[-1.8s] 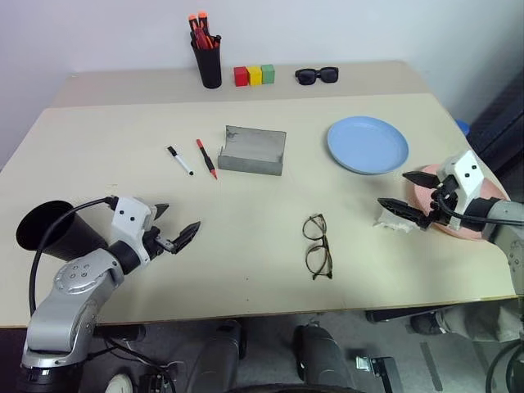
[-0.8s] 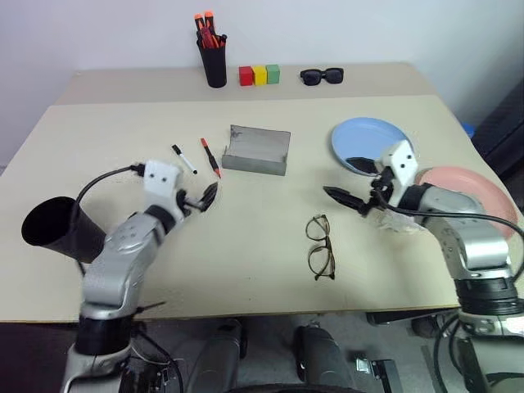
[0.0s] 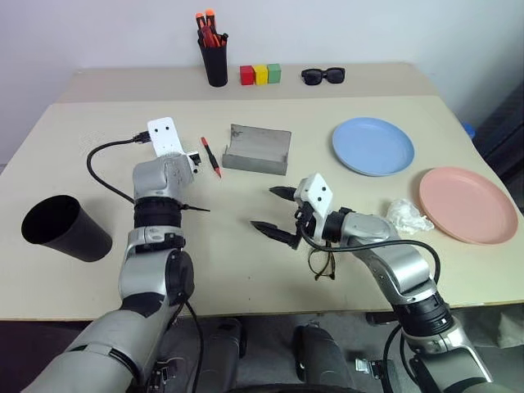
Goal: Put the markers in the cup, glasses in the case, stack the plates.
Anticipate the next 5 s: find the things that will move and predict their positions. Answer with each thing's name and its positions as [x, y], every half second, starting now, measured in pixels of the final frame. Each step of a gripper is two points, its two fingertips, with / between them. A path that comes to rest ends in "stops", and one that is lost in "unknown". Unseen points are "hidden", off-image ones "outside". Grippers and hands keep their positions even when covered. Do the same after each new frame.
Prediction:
white marker with black cap: hidden hidden hidden [11, 105] [8, 145] [12, 179] [47, 211] hidden [70, 233] stops
left gripper: [165, 161]/[196, 159] [175, 165]/[187, 163] [109, 144]/[118, 141] [43, 122]/[50, 119] [12, 149]/[19, 144] [16, 185]/[22, 180] [2, 217]/[33, 204] [0, 166]/[43, 146] [122, 138]/[166, 135] [186, 160]/[215, 159] [200, 167]/[207, 165]
right gripper: [269, 189]/[251, 222] [271, 191]/[252, 223] [263, 172]/[244, 206] [255, 154]/[236, 189] [247, 151]/[229, 187] [243, 155]/[226, 191] [240, 157]/[223, 194] [240, 156]/[223, 193] [245, 146]/[226, 180] [251, 151]/[231, 184] [256, 157]/[237, 189]

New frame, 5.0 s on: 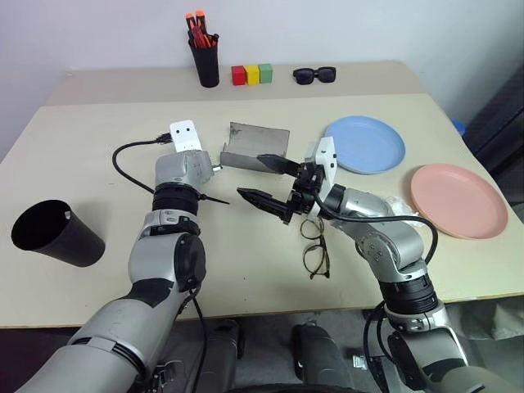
white marker with black cap: [70, 233] [70, 233] [70, 233] [70, 233] hidden hidden [65, 246] stops
red and black marker: hidden [143, 75] [43, 152] [3, 197] [43, 215] [69, 220] stops
gray glasses case: [255, 148] [255, 148] [255, 148] [255, 148] [255, 148] [255, 148] [255, 148] [256, 148] [257, 149] [244, 149] [247, 171]
left gripper: [200, 167]/[207, 165] [150, 92]/[156, 88] [43, 154]/[47, 151] [4, 197]/[9, 193] [3, 219]/[23, 202] [67, 179]/[107, 172] [168, 132]/[209, 145] [226, 140]/[250, 159] [239, 156]/[252, 173] [241, 168]/[246, 176] [241, 186]/[244, 198]
right gripper: [256, 157]/[237, 189] [275, 165]/[253, 192] [259, 160]/[241, 194] [247, 162]/[232, 200] [243, 164]/[229, 202] [245, 162]/[230, 199] [253, 158]/[236, 194] [287, 165]/[266, 198] [332, 183]/[309, 213] [343, 188]/[319, 217] [340, 189]/[316, 217]

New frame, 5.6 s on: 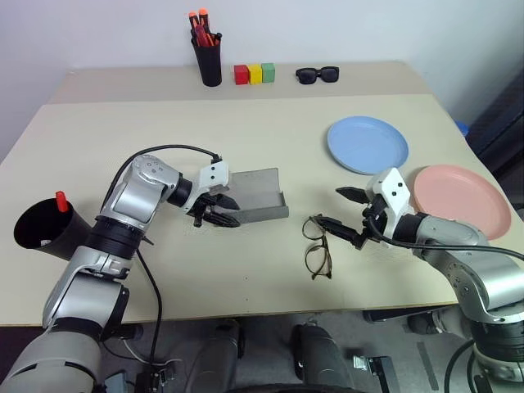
tortoiseshell eyeglasses: [318, 246] [318, 246] [318, 246] [323, 242] [316, 215] [254, 185] [250, 200] [253, 208] stops
left gripper: [240, 208]/[241, 225] [245, 218]/[249, 243] [244, 237]/[251, 267] [239, 239]/[247, 268] [230, 229]/[242, 256] [216, 222]/[232, 243] [209, 220]/[227, 240] [208, 213]/[223, 229] [211, 183]/[214, 186] [225, 179]/[228, 182] [238, 175]/[241, 178]
right gripper: [336, 190]/[312, 217] [335, 214]/[312, 232] [334, 236]/[312, 245] [324, 235]/[322, 238] [317, 208]/[316, 211] [256, 178]/[254, 183] [253, 194]/[251, 198] [257, 196]/[253, 208] [273, 171]/[268, 205] [296, 181]/[286, 213] [319, 191]/[303, 222]

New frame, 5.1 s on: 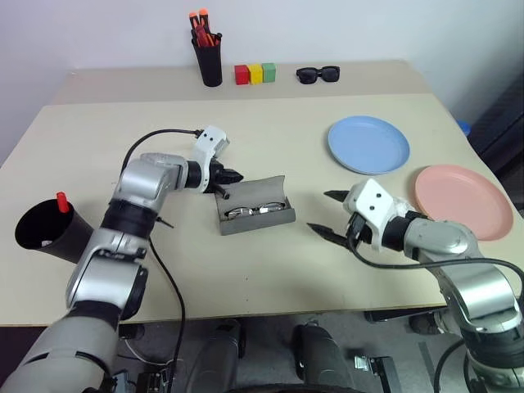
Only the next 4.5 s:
gray glasses case: [255, 205] [259, 217] stops
blue plate: [368, 145] [368, 145] [368, 145] [401, 163] [443, 185] [474, 202] stops
crumpled white tissue: [403, 215] [403, 215] [403, 215] [403, 215] [403, 215] [403, 215] [403, 216] [410, 216] [445, 209] [458, 209]
left gripper: [241, 174]/[244, 178] [255, 191]/[258, 193] [248, 195]/[251, 198] [267, 203]/[269, 206] [289, 210]/[291, 213] [301, 214]/[303, 217] [299, 212]/[301, 216] [298, 210]/[301, 213] [305, 209]/[307, 212] [303, 209]/[305, 212]
right gripper: [323, 193]/[307, 223] [354, 165]/[328, 186] [369, 156]/[347, 170] [394, 180]/[386, 189] [433, 202]/[428, 211] [458, 208]/[441, 228] [433, 202]/[407, 229] [418, 220]/[409, 229] [451, 212]/[445, 219] [463, 206]/[450, 214]

